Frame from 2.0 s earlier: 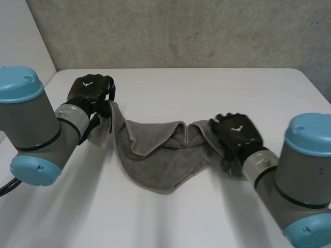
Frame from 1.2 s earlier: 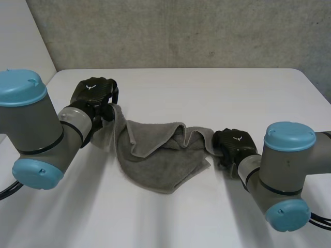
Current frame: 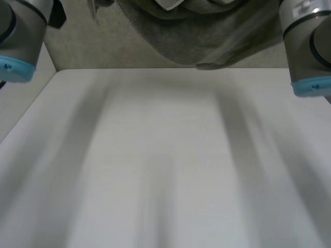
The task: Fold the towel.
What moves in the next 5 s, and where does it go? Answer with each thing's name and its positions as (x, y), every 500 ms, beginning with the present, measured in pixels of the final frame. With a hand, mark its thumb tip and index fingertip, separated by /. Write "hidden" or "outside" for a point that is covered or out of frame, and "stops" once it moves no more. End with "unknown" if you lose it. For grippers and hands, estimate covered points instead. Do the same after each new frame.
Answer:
grey towel: (191, 25) (173, 118) (173, 135) (173, 136) (174, 136) (163, 127) (170, 93) (155, 23) (173, 114) (178, 119) (172, 117)
left robot hand: outside (105, 137)/(112, 125) (91, 160)/(105, 142) (128, 168)/(156, 129) (138, 156)/(150, 138) (113, 100)/(123, 83) (83, 88)/(92, 73) outside (101, 123)/(112, 110) (89, 128)/(99, 114) (71, 116)/(76, 103)
right robot hand: outside (237, 139)/(226, 128) (253, 143)/(239, 129) (248, 152)/(234, 138) (249, 156)/(235, 142) (273, 96)/(260, 81) (291, 92)/(275, 81) outside (248, 136)/(233, 125) (254, 150)/(239, 132) (258, 154)/(243, 129)

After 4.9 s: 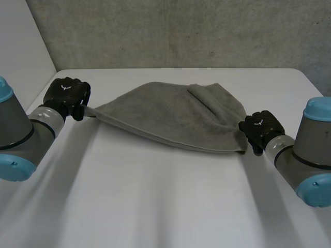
grey towel: (176, 117) (157, 116) (153, 122) (153, 122) (153, 120) (153, 115) (169, 118) (186, 120) (153, 32) (171, 111) (184, 98)
left robot hand: (79, 118)/(84, 105) (41, 107)/(44, 95) (61, 118)/(65, 105) (61, 118)/(65, 105) (60, 118)/(64, 105) (60, 118)/(64, 105) (66, 97)/(73, 85) (72, 76)/(81, 64) (62, 20)/(70, 7) (86, 135)/(98, 120) (30, 51)/(40, 32)
right robot hand: (258, 153)/(243, 129) (257, 157)/(244, 131) (228, 162)/(218, 138) (213, 165)/(203, 142) (218, 154)/(214, 136) (232, 143)/(227, 131) (256, 106)/(247, 94) (279, 70)/(267, 58) (280, 20)/(271, 7) (272, 123)/(258, 111) (326, 60)/(314, 39)

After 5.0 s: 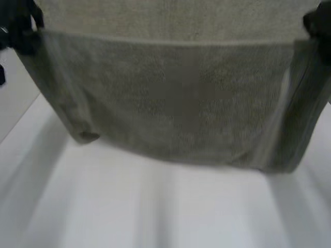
grey towel: (184, 98) (173, 78) (178, 48) (173, 111) (181, 129) (181, 129) (181, 131) (187, 136) (202, 139) (217, 142) (214, 144)
left robot hand: (30, 51)/(40, 32) (46, 24)/(53, 9) (58, 44)/(66, 31) (64, 124)/(74, 110) (52, 117)/(65, 101) (77, 112)/(85, 98) (94, 116)/(101, 92) (98, 129)/(108, 87) (98, 134)/(108, 89) (98, 138)/(108, 91) (98, 141)/(109, 93)
right robot hand: (326, 60)/(314, 39) (305, 9)/(296, 1) (289, 39)/(279, 21) (289, 115)/(278, 101) (311, 110)/(297, 95) (283, 107)/(274, 95) (266, 119)/(256, 99) (266, 133)/(252, 102) (269, 115)/(257, 91) (272, 97)/(263, 81) (255, 116)/(242, 95)

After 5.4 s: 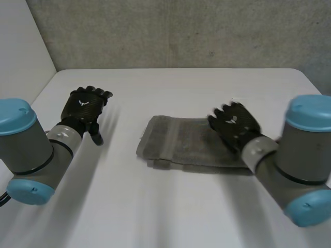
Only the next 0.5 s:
right robot hand: (231, 151)/(211, 120) (243, 140)/(229, 121)

